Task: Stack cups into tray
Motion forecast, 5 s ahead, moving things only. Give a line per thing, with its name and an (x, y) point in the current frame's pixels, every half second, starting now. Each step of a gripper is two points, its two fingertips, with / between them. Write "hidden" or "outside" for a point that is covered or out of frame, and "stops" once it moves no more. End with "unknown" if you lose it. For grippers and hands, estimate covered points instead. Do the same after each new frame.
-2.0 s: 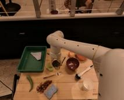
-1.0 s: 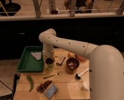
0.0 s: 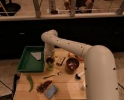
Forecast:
metal cup: (50, 61) (50, 62) (50, 63) (50, 64) (50, 65) stops
robot's right gripper: (49, 62)/(48, 62) (49, 63)/(48, 63) (53, 64)/(45, 64) (56, 64)/(43, 64) (56, 64)/(43, 63) (57, 65)/(45, 63) (58, 66)/(46, 62) (58, 66)/(46, 62) (57, 67)/(46, 63) (57, 68)/(46, 63) (54, 67)/(49, 65)

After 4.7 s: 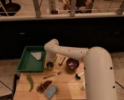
metal cup: (50, 65) (49, 65) (48, 64) (47, 64) (46, 63) (45, 63) (43, 62) (42, 62) (41, 60) (39, 57) (35, 58)
light green cup: (50, 67) (49, 66) (48, 66) (47, 65) (46, 65) (45, 64) (44, 64) (43, 63) (42, 61) (40, 59) (36, 60)
dark green tray: (33, 59) (32, 59) (32, 59) (31, 59) (31, 59) (31, 59) (30, 59) stops
robot's right gripper: (56, 68)/(47, 64) (53, 67)/(50, 65) (52, 66)/(51, 65) (52, 66)/(51, 65) (49, 64)/(49, 63) (47, 62)/(46, 62) (44, 61)/(44, 61) (42, 61)/(42, 61) (42, 59)/(41, 59) (40, 57)/(39, 57) (34, 59)/(33, 59)

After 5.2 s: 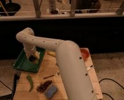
metal cup: (33, 59) (33, 60) (33, 60) (32, 61) (31, 61) (32, 62) stops
light green cup: (34, 61) (34, 62) (34, 62) (33, 62) (32, 63) (33, 63) stops
robot's right gripper: (33, 60)/(32, 60) (33, 61)/(32, 61) (32, 61)/(31, 61) (35, 62)/(28, 62) (38, 62)/(25, 61) (38, 62)/(25, 61) (38, 62)/(25, 61) stops

